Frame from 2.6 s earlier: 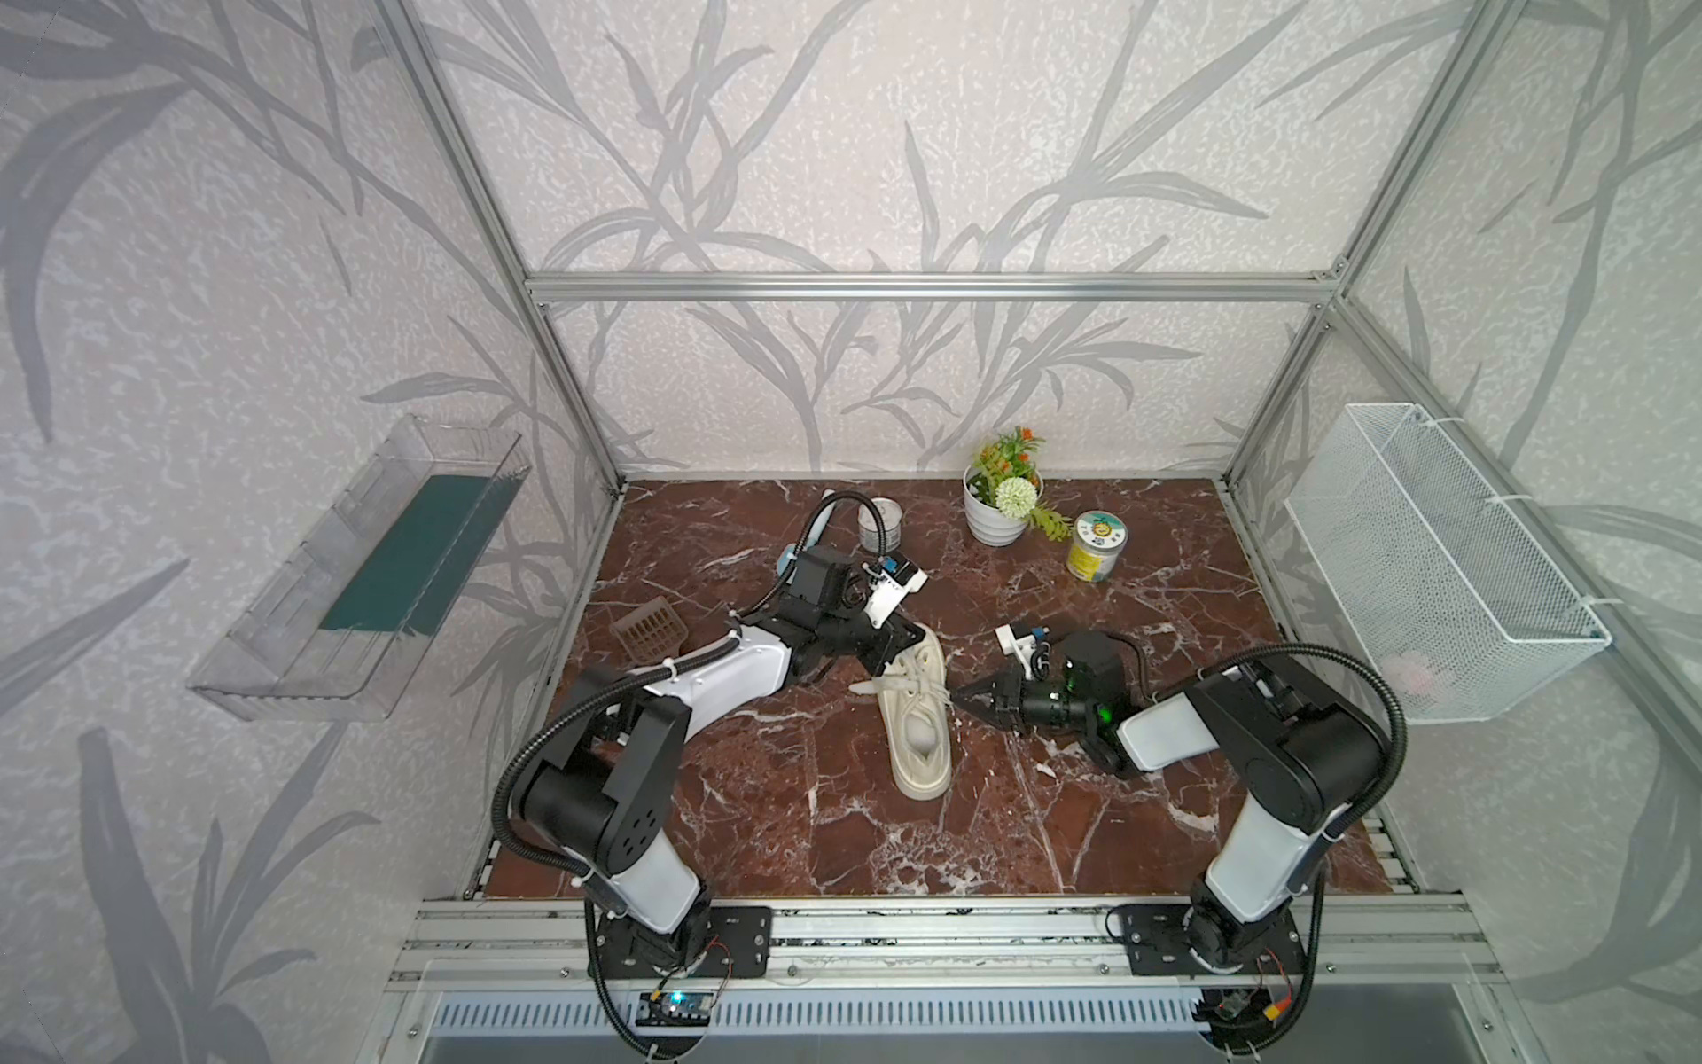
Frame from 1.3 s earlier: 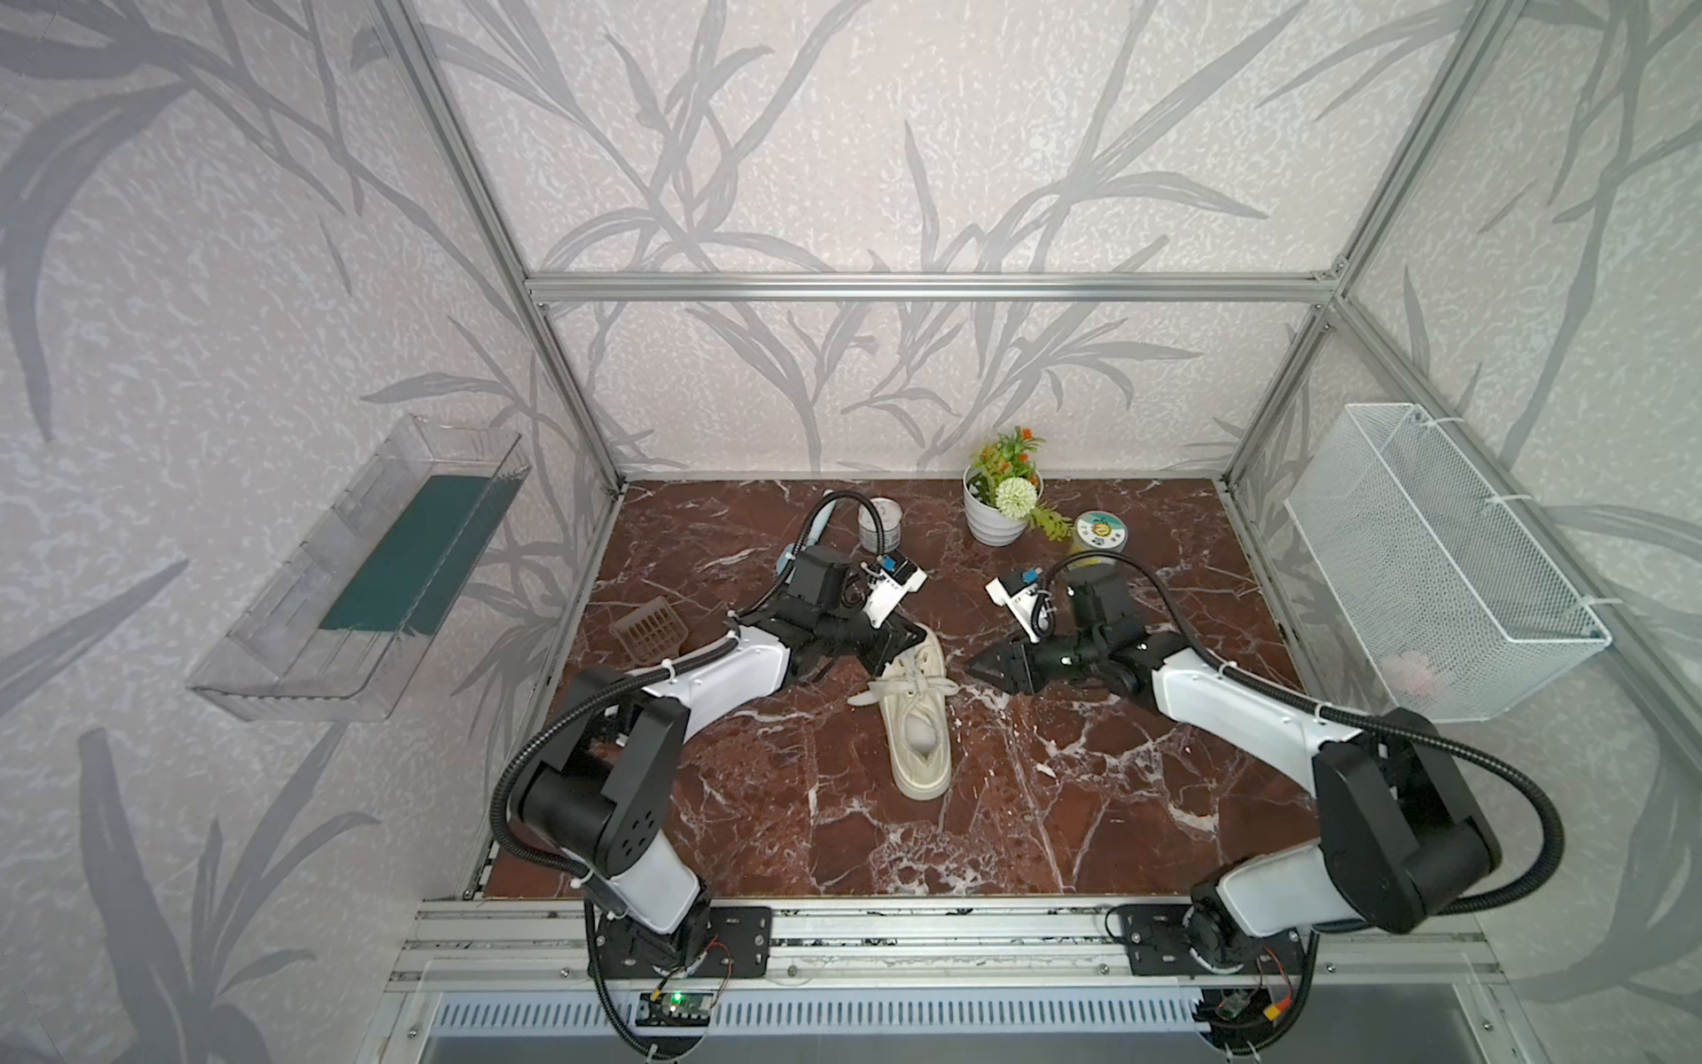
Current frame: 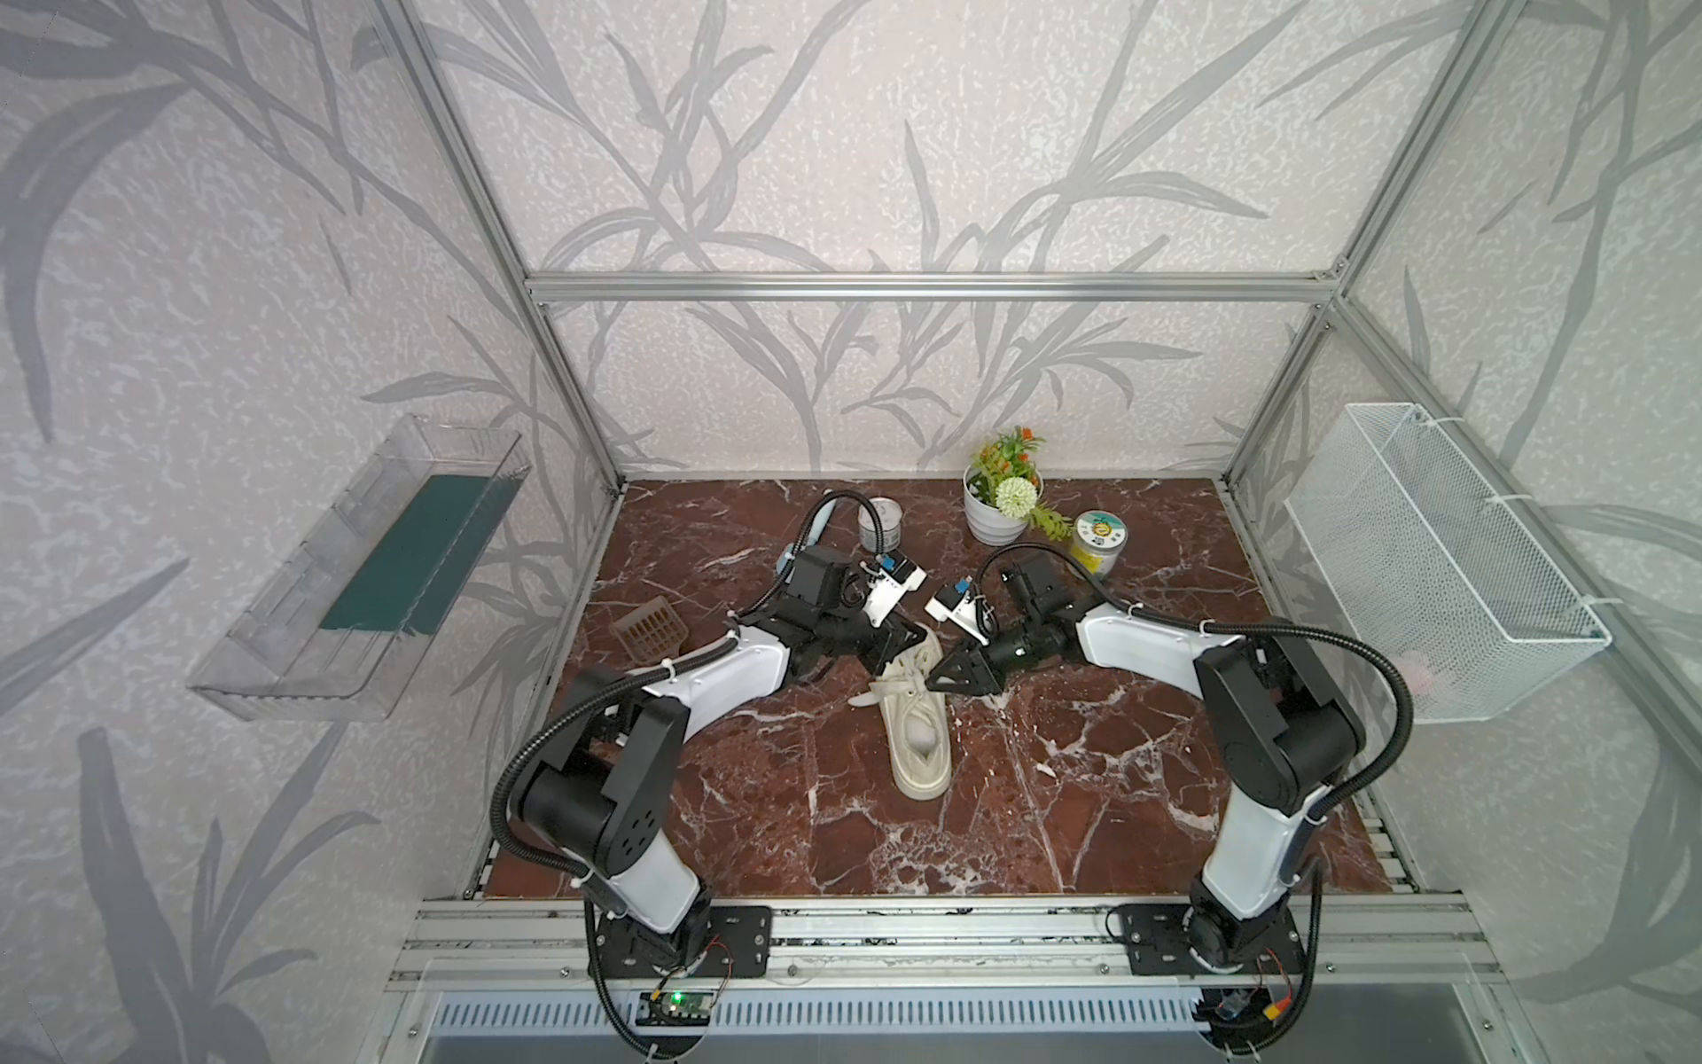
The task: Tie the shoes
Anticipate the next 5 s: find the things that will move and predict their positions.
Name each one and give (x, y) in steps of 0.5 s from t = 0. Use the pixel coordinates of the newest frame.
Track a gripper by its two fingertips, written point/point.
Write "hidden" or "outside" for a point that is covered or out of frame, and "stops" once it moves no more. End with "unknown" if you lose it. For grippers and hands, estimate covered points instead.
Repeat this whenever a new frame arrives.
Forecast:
robot's right gripper: (927, 686)/(931, 677) (925, 678)/(928, 672) (930, 682)/(931, 681) (943, 687)/(944, 687) (953, 699)/(954, 698) (964, 706)/(965, 705) (962, 675)/(969, 669) (942, 673)/(951, 664) (935, 688)/(943, 678) (930, 698)/(936, 689) (931, 695)/(932, 694)

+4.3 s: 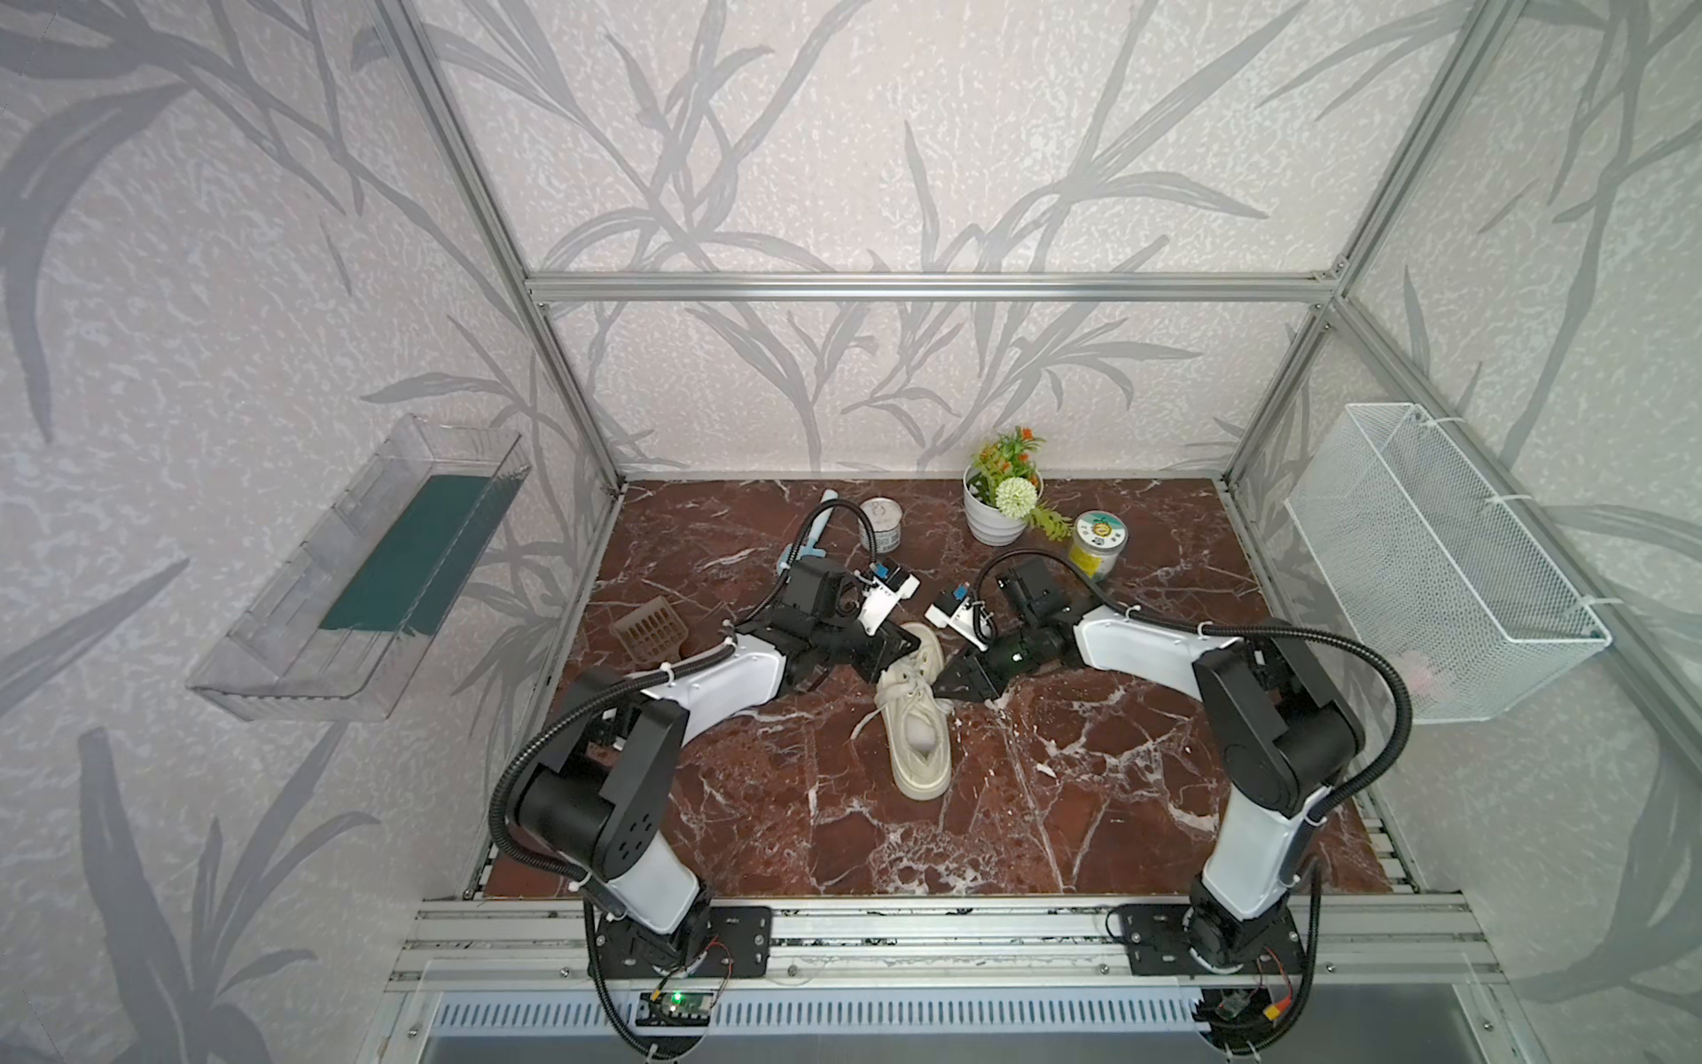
robot's right gripper: (930, 694)/(937, 684) (929, 696)/(930, 695) (940, 682)/(941, 681) (947, 690)/(948, 689) (951, 694)/(953, 693) (957, 700)/(958, 698) stops

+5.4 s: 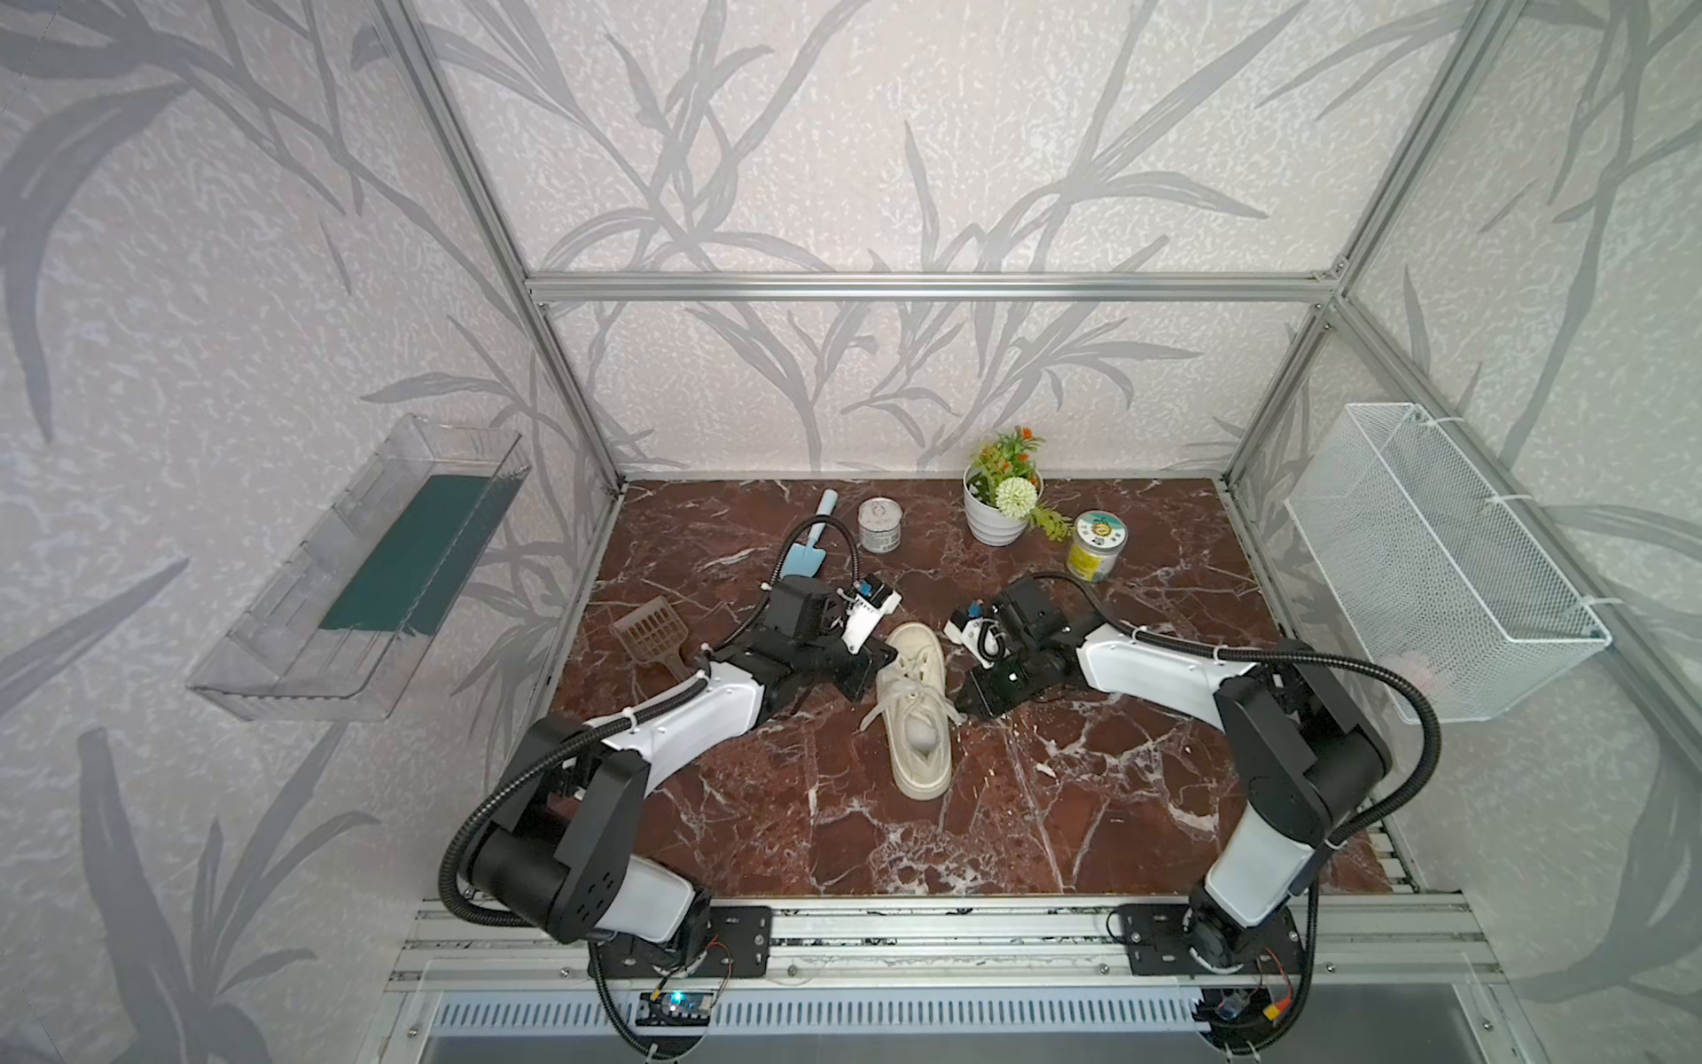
robot's left gripper: (895, 653)/(895, 653) (886, 630)/(910, 653) (839, 653)/(869, 663) (834, 718)/(864, 726) (849, 712)/(876, 726) (862, 721)/(879, 733) (875, 722)/(875, 722) (869, 722)/(869, 722) (868, 727)/(868, 727) (868, 727)/(868, 727) (875, 713)/(875, 713)
robot's right gripper: (962, 710)/(964, 709) (968, 710)/(993, 701) (984, 690)/(1010, 677) (952, 664)/(975, 645) (943, 661)/(964, 642) (929, 664)/(949, 644) (905, 682)/(920, 653) (883, 694)/(892, 666) (882, 692)/(887, 675) (883, 691)/(884, 689) (886, 691)/(887, 690)

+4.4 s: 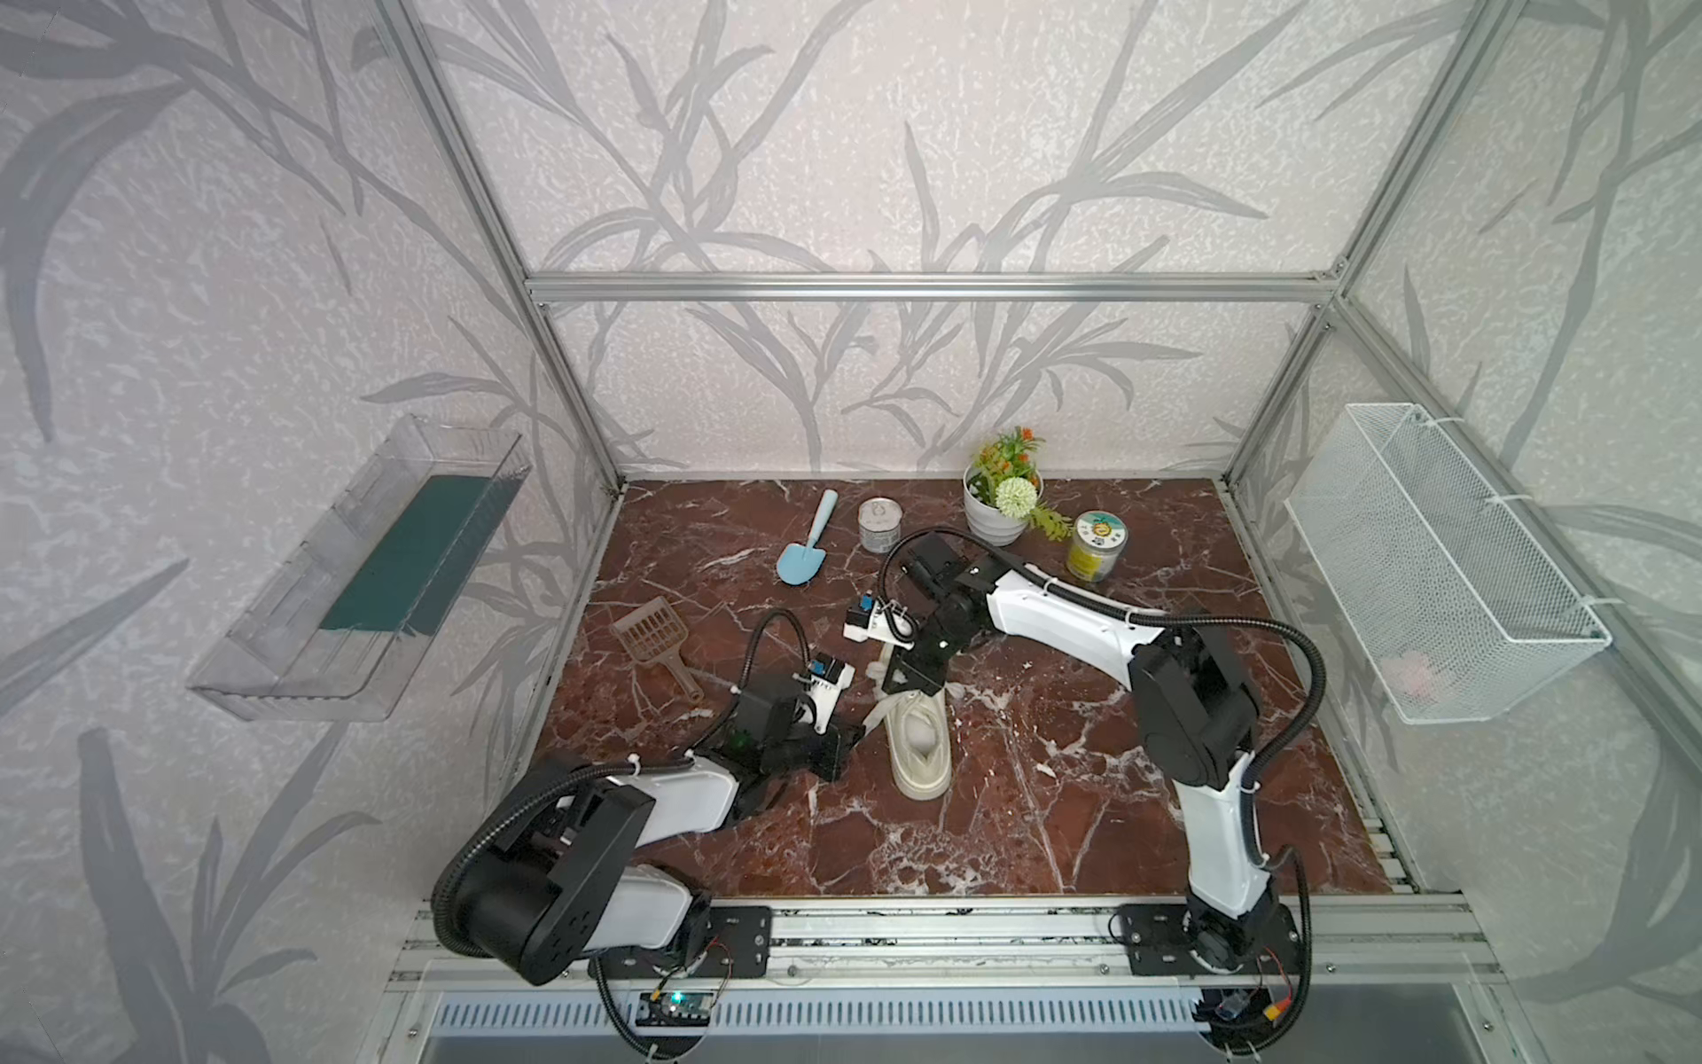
robot's left gripper: (868, 729)/(868, 729) (874, 715)/(874, 715) (879, 705)/(879, 705) (882, 673)/(882, 673) (897, 663)/(897, 663) (901, 659)/(901, 659) (911, 657)/(911, 657) (913, 652)/(913, 652) (886, 638)/(907, 656) (871, 659)/(897, 684) (885, 684)/(898, 697)
robot's right gripper: (884, 692)/(885, 689) (885, 692)/(885, 691) (887, 690)/(888, 688) (887, 693)/(887, 692) (891, 707)/(895, 686) (911, 662)/(923, 645) (907, 662)/(918, 653) (908, 661)/(910, 660) stops

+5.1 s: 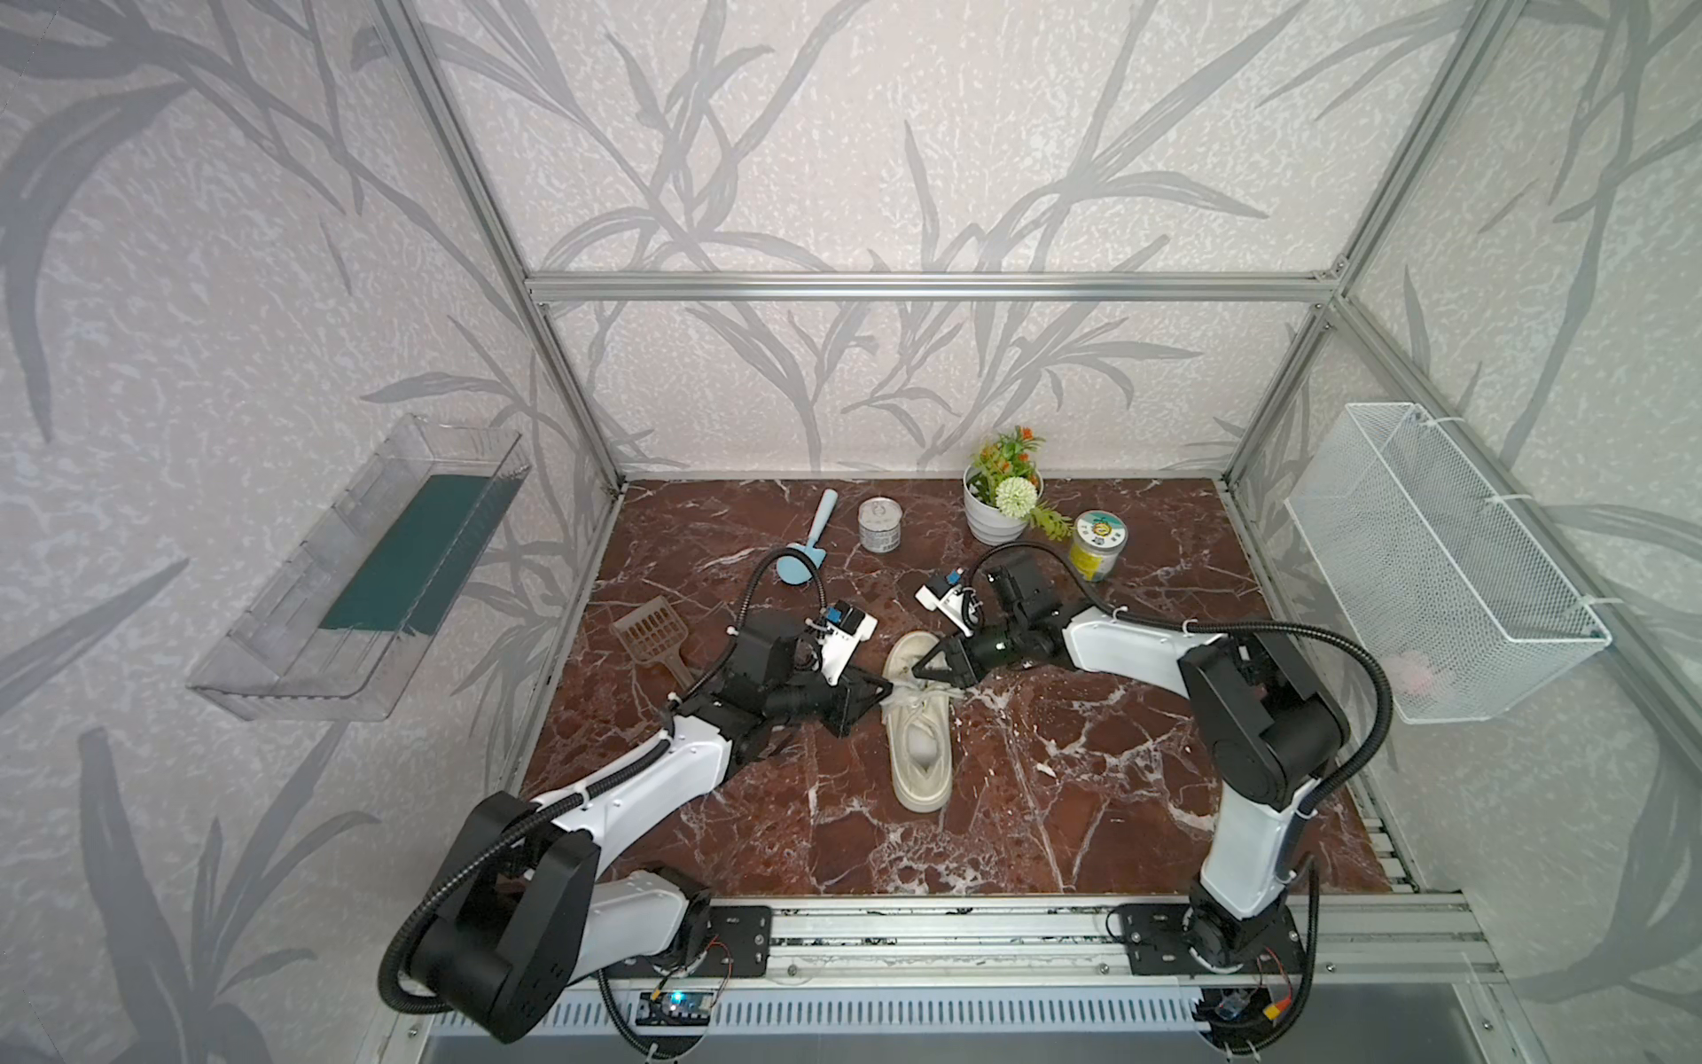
robot's right gripper: (914, 673)/(915, 672) (942, 669)/(943, 669) (971, 670)/(972, 669) (983, 680)/(984, 680) (989, 694)/(990, 693) (985, 710)/(985, 709) (994, 704)/(1009, 699) (957, 701)/(971, 688) (943, 708)/(954, 697) (935, 708)/(946, 699) (935, 708)/(939, 705)

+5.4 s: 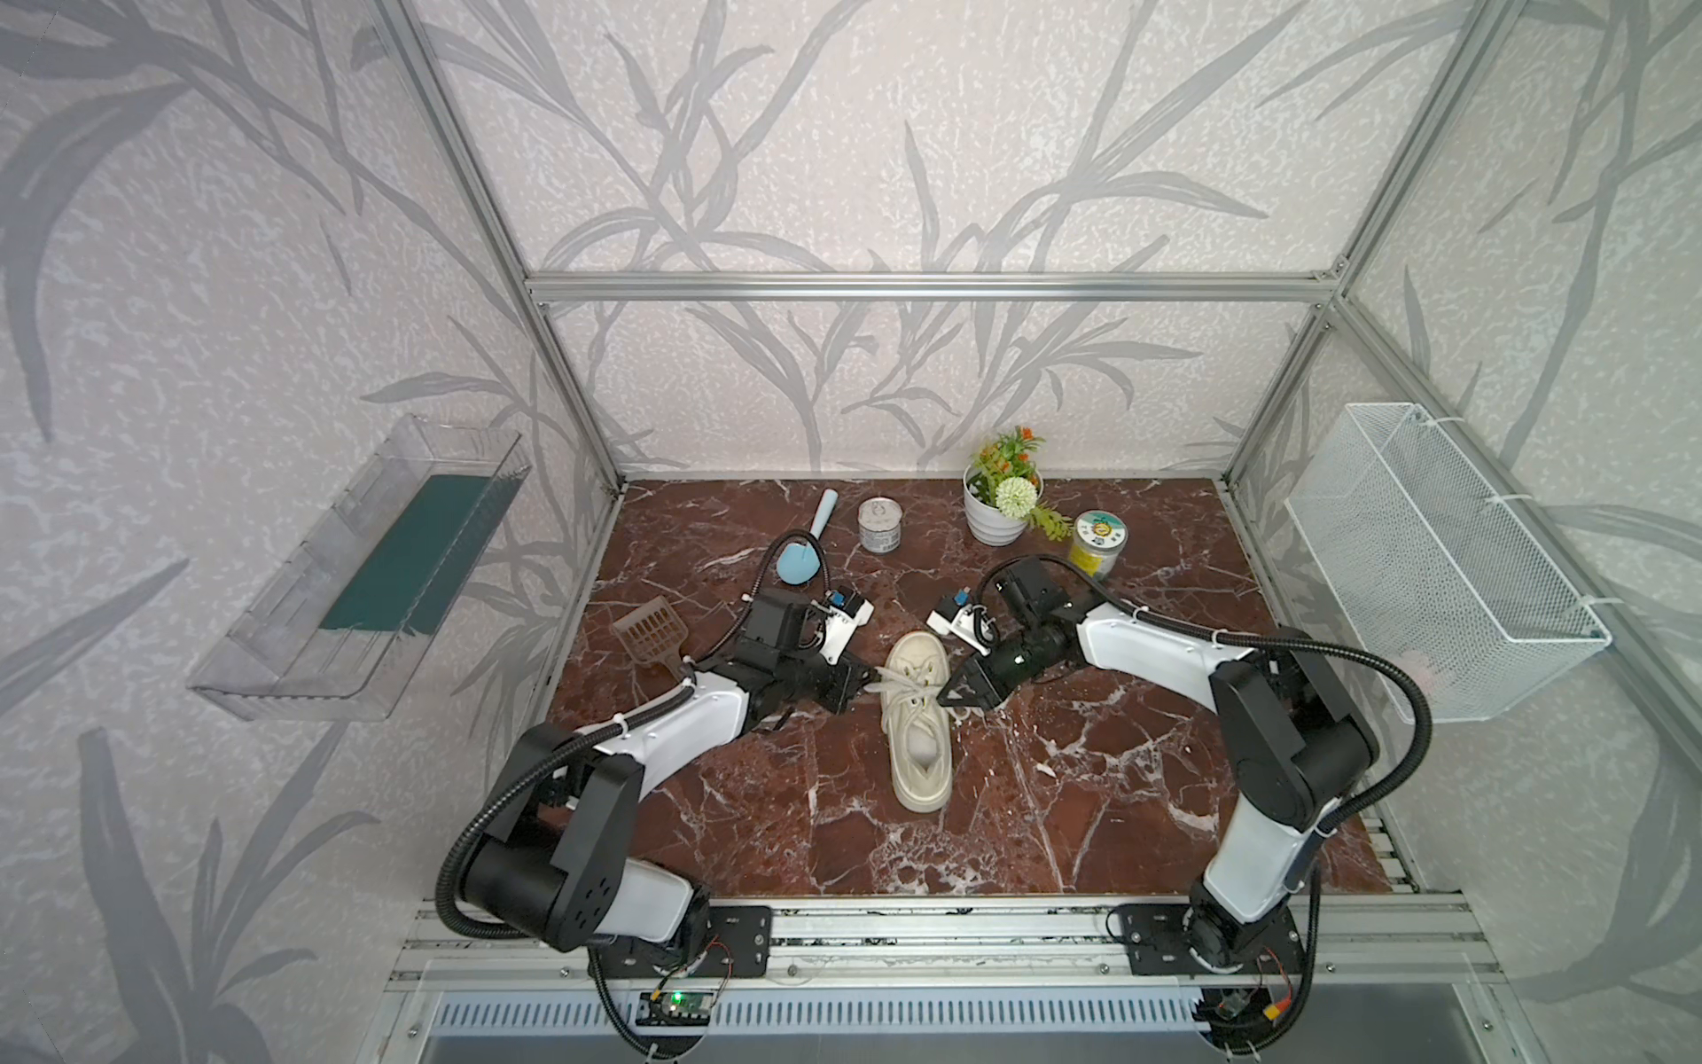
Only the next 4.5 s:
robot's left gripper: (877, 673)/(877, 673) (873, 669)/(873, 669) (872, 668)/(872, 668) (870, 668)/(870, 668) (869, 672)/(869, 672) (841, 639)/(882, 661) (803, 624)/(852, 640) (839, 645)/(884, 664) (832, 667)/(879, 683) (824, 658)/(872, 675)
robot's right gripper: (940, 702)/(940, 701) (945, 710)/(945, 710) (948, 710)/(948, 709) (949, 712)/(950, 711) (948, 713)/(949, 712) (954, 712)/(975, 693) (997, 684)/(1035, 663) stops

